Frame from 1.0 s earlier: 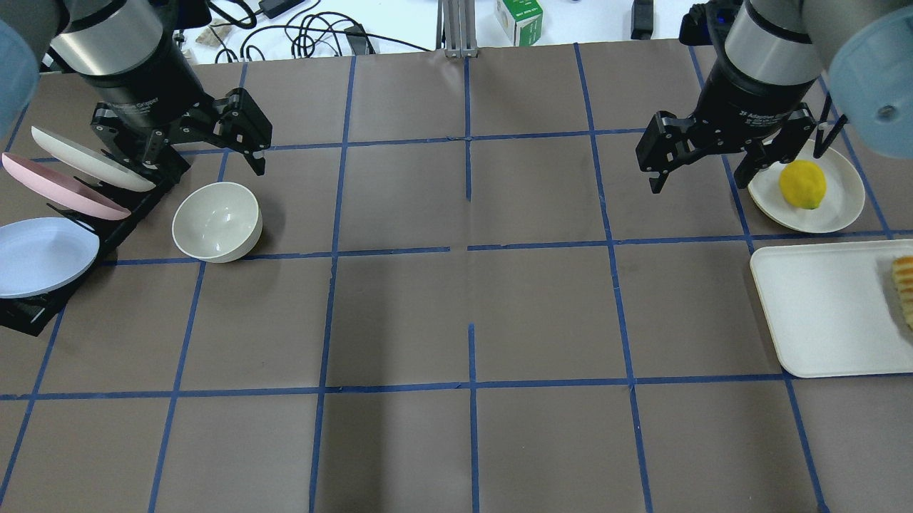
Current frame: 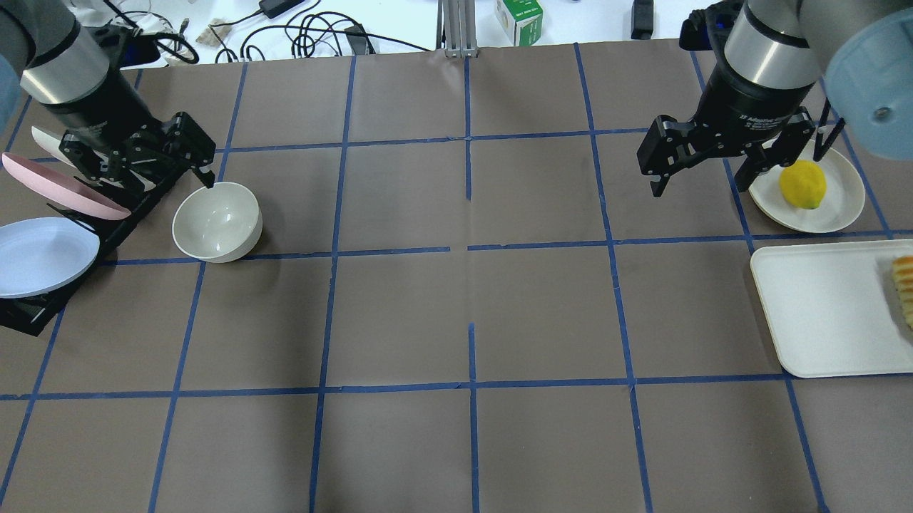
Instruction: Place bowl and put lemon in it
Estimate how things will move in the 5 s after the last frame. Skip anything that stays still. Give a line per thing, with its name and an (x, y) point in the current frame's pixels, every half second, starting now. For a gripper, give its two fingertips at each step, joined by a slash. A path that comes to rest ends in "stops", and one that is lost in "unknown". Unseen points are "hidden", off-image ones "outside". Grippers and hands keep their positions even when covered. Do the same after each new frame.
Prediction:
white bowl: (217, 222) (217, 222) (217, 222) (217, 222) (220, 222) (223, 220) (265, 211) (371, 205) (447, 217) (464, 223) (465, 223)
yellow lemon: (802, 184) (802, 184) (802, 184) (802, 184) (805, 183) (812, 182) (806, 176) (763, 167) (688, 165) (623, 172) (570, 184)
robot's left gripper: (145, 193)/(209, 184) (152, 214)/(205, 207) (157, 227)/(206, 221) (168, 234)/(211, 229) (186, 235)/(199, 234) (189, 230)/(189, 230) (209, 221)/(209, 221) (339, 215)/(339, 215) (416, 231)/(416, 231) (424, 228)/(426, 227) (348, 179)/(396, 170)
robot's right gripper: (657, 191)/(734, 188) (706, 169)/(774, 170) (764, 169)/(821, 161) (780, 181)/(833, 169) (782, 187)/(833, 176) (787, 189)/(822, 182) (793, 179)/(828, 173) (740, 167)/(777, 164) (658, 166)/(696, 167) (615, 169)/(652, 171) (560, 179)/(596, 184)

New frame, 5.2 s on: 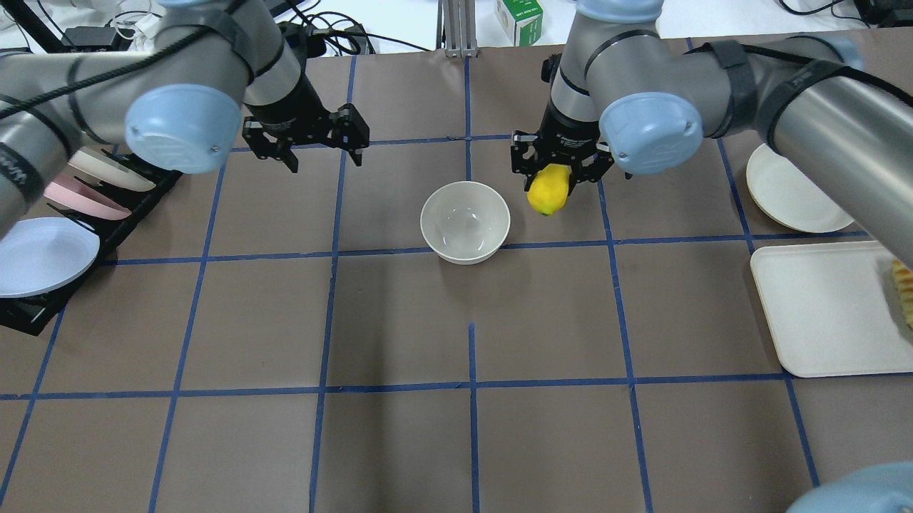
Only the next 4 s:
yellow lemon: (548, 188) (513, 201) (477, 214) (461, 223) (464, 228) stops
robot's left gripper: (300, 168)/(358, 162) (210, 168)/(276, 170) (199, 172)/(268, 177) (198, 173)/(268, 176) (198, 170)/(269, 173) (197, 170)/(267, 173) (196, 169)/(267, 172) (197, 168)/(267, 171) (183, 168)/(255, 173)
robot's right gripper: (529, 187)/(565, 192) (461, 199)/(495, 203) (448, 213)/(480, 217) (447, 224)/(479, 228) (449, 228)/(483, 232) (452, 207)/(504, 213) (544, 176)/(608, 183) (629, 177)/(704, 185) (638, 183)/(715, 190)

